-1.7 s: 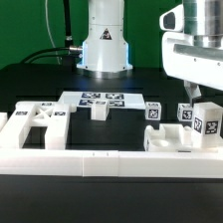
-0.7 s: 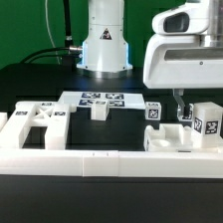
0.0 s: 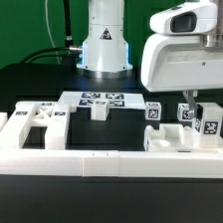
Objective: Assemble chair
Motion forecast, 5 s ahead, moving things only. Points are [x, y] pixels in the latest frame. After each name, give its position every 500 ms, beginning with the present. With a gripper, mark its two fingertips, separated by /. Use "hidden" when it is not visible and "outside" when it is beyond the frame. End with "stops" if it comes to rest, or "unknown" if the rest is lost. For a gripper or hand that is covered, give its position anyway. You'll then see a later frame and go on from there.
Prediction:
gripper: [201, 117]/[219, 116] [198, 117]/[219, 117] [198, 116]/[217, 118] [199, 114]/[212, 118] [194, 112]/[220, 121] [188, 113]/outside [190, 115]/outside [194, 118]/[221, 115] [198, 117]/[217, 116] [197, 117]/[218, 117] [196, 116]/[216, 118]

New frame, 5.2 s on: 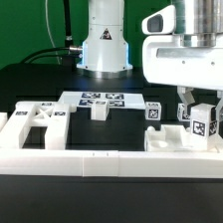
white chair leg with tags: [204, 129] [206, 128] [207, 128] [207, 128] [207, 128] [206, 128] [205, 129] [201, 129] [191, 130] [185, 130] [185, 130]
white chair seat: [179, 141] [179, 141] [179, 140] [179, 140] [179, 140] [179, 140] [179, 140] [176, 140] [167, 140] [163, 140] [163, 140]
gripper: [196, 115]/[214, 118] [202, 114]/[213, 118] [199, 110]/outside [192, 112]/outside [190, 114]/outside [185, 118]/outside [196, 118]/[216, 116] [193, 117]/[213, 118] [180, 116]/[200, 119] [168, 110]/[209, 116] [152, 78]/[197, 79]

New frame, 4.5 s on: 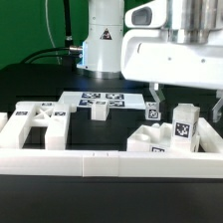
gripper: [168, 110]/[209, 116] [152, 78]/[197, 79] [143, 83]/[187, 84] [110, 89]/[149, 90] [96, 95]/[134, 97] [91, 101]/[126, 103] [90, 99]/[124, 101] [84, 97]/[116, 99] [80, 99]/[112, 101] [81, 104]/[113, 105] [84, 109]/[115, 111]

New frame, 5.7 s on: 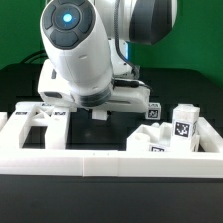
white chair leg with tags: [100, 109] [104, 96] [113, 78] [123, 78] [126, 85] [127, 90] [130, 95] [139, 102] [141, 107] [143, 113] [142, 116]
gripper: [93, 111]/[107, 112] [101, 88]/[115, 90] [108, 75]/[123, 78] [116, 79]/[132, 81] [121, 82]/[138, 83] [114, 80]/[133, 81] [118, 85]/[137, 85] [129, 89]/[148, 89] [132, 96]/[151, 97] [134, 103]/[153, 104] [135, 105]/[154, 106]

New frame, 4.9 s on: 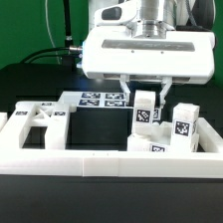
white chair leg with tags: [185, 128] [185, 128] [185, 128] [185, 128] [185, 128] [185, 128] [185, 128] [185, 128] [185, 128] [198, 125] [203, 124]
white chair seat: [163, 139] [163, 139] [163, 139] [163, 139] [163, 139] [163, 139] [163, 139] [163, 139] [163, 139] [173, 139] [177, 139]
white chair leg with tags: [144, 116] [138, 116] [138, 116] [138, 116] [138, 116] [138, 116] [138, 116] [138, 117] [138, 117] [151, 117] [158, 118]
gripper: [135, 105]/[154, 106] [125, 103]/[165, 105] [113, 93]/[156, 96] [110, 98]/[153, 99] [113, 97]/[156, 98] [116, 97]/[159, 97] [118, 96]/[160, 96] [122, 99]/[150, 99] [128, 99]/[146, 99] [142, 98]/[157, 101] [155, 98]/[165, 102]

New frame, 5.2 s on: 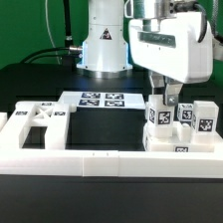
gripper: [160, 99]/[168, 103] [166, 99]/[173, 104] [152, 99]/[177, 107] [145, 101]/[184, 106] [139, 103]/[182, 104] [145, 104]/[172, 104] [149, 104]/[168, 104] [152, 103]/[167, 106] [158, 102]/[169, 106] [147, 102]/[179, 110] [141, 103]/[182, 108]

